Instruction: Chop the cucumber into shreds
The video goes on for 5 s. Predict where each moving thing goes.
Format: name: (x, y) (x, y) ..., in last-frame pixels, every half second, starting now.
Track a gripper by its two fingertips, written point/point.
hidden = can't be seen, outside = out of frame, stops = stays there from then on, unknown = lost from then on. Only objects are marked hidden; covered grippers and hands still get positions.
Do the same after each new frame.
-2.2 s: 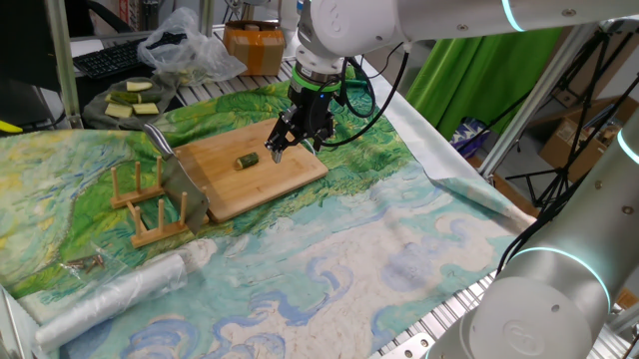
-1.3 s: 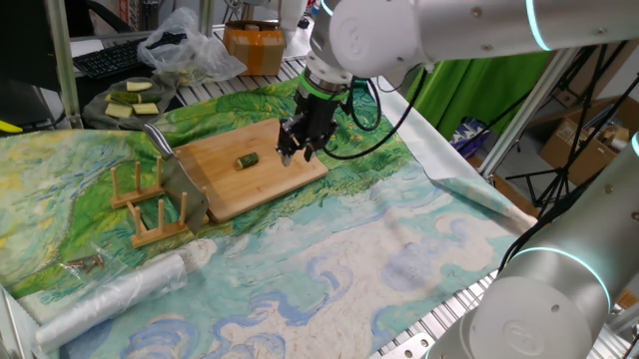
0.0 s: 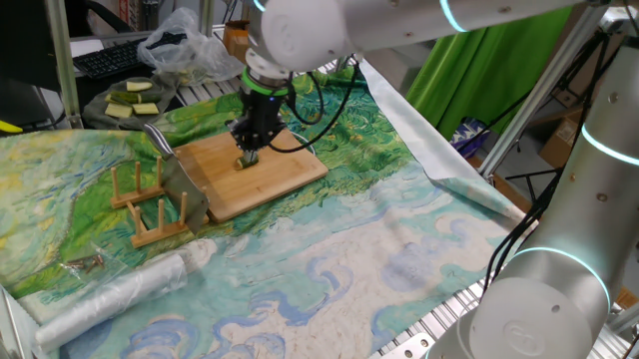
gripper: (248, 159)/(248, 159) (244, 156)/(244, 156) (245, 156)/(245, 156) (241, 157)/(248, 156) (241, 158)/(249, 156) (234, 156)/(251, 155) (207, 155)/(225, 155) (188, 158)/(206, 158) (180, 162)/(198, 162) stops

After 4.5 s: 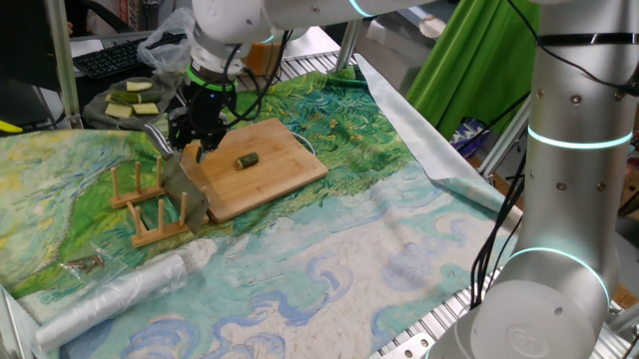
steel cleaver: (180, 184) (180, 184) (180, 184) (180, 184) (180, 184) (180, 184) (180, 184) (180, 184) (180, 181) (178, 175) (178, 162)
gripper: (179, 162)/(197, 162) (180, 161)/(198, 162) (179, 161)/(197, 162) (178, 163)/(196, 164) (169, 174)/(187, 174) (168, 185)/(186, 186) (168, 191)/(184, 191) (170, 192)/(179, 192) (171, 191)/(174, 191) (172, 188)/(173, 188) (173, 173)/(173, 173)

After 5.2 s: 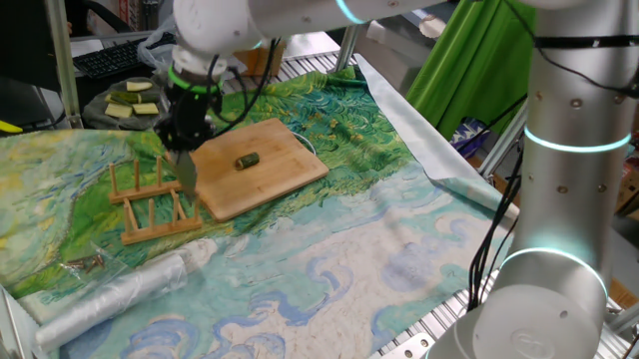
steel cleaver: (179, 155) (192, 140) (210, 129) (225, 127) (232, 127) (233, 126) (233, 126) (236, 125) (248, 131) (250, 139) (249, 144)
gripper: (175, 163)/(176, 163) (189, 145)/(190, 145) (207, 135)/(207, 135) (221, 133)/(221, 133) (226, 132)/(227, 131) (226, 131)/(227, 131) (226, 131)/(226, 131) (230, 130)/(230, 130) (241, 136)/(242, 136) (242, 144)/(243, 144) (243, 149)/(244, 148)

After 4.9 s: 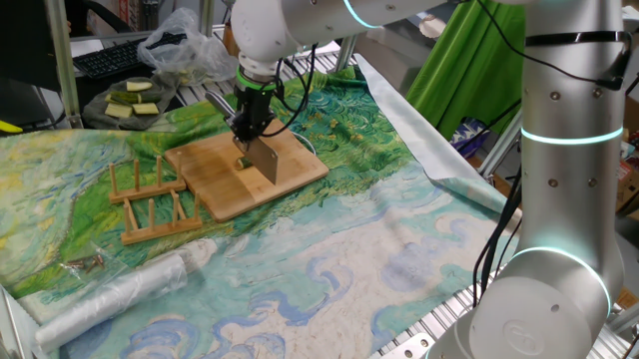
gripper: (244, 148)/(244, 148) (243, 152)/(244, 152) (242, 160)/(242, 159) (241, 158)/(241, 158) (243, 151)/(244, 151) (249, 148)/(250, 148) (249, 151)/(249, 151) (247, 151)/(248, 151) (247, 152)/(248, 152) (246, 161)/(246, 161) (243, 158)/(244, 158)

